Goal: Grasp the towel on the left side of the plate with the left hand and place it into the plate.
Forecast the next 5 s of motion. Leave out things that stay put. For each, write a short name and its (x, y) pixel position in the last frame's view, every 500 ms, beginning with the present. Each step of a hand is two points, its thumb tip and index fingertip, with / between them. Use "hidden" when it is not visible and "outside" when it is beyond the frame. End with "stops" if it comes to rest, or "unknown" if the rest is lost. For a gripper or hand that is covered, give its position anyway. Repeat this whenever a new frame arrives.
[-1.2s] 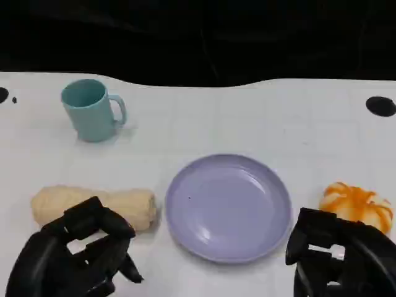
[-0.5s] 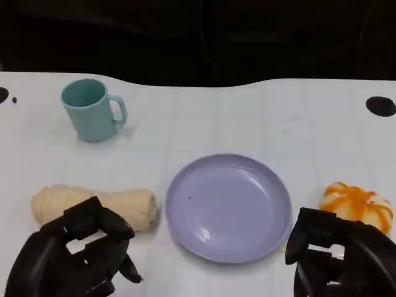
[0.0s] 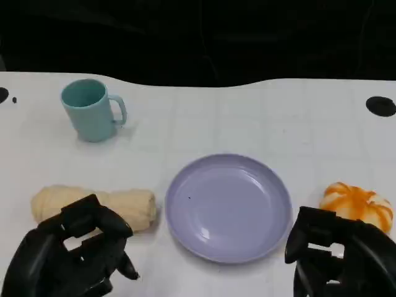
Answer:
rolled beige towel: (94, 209) (94, 209) (94, 209) (93, 209) (90, 209) (93, 202) (95, 195) (129, 193) (170, 192) (211, 191) (225, 198)
left black robot hand: (124, 238)/(131, 233) (124, 238)/(131, 197) (108, 243)/(123, 170) (106, 234)/(122, 167) (102, 233)/(121, 186) (113, 223)/(126, 175) (125, 214)/(130, 165) (152, 213)/(163, 162) (183, 214)/(204, 162) (213, 216)/(244, 161) (214, 212)/(246, 145)
right black robot hand: (298, 262)/(288, 262) (295, 262)/(283, 264) (293, 259)/(281, 261) (295, 261)/(282, 262) (295, 264)/(282, 266) (296, 265)/(283, 267) (296, 266)/(283, 267) (295, 267)/(282, 268) (293, 267)/(280, 268) stops

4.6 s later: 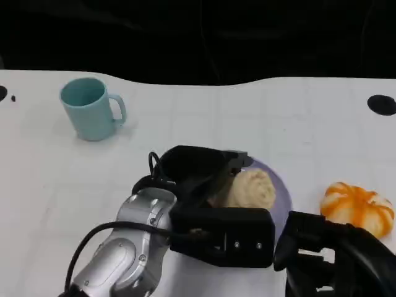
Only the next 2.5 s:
rolled beige towel: (220, 191) (227, 200) (230, 204) stops
left black robot hand: (220, 216)/(252, 161) (212, 211)/(245, 141) (197, 210)/(222, 147) (158, 206)/(182, 180) (119, 220)/(140, 213) (134, 232)/(153, 225)
right black robot hand: (290, 268)/(277, 269) (291, 267)/(279, 268) (291, 267)/(278, 268) (289, 266)/(275, 267) (291, 262)/(278, 264) (298, 262)/(286, 262)

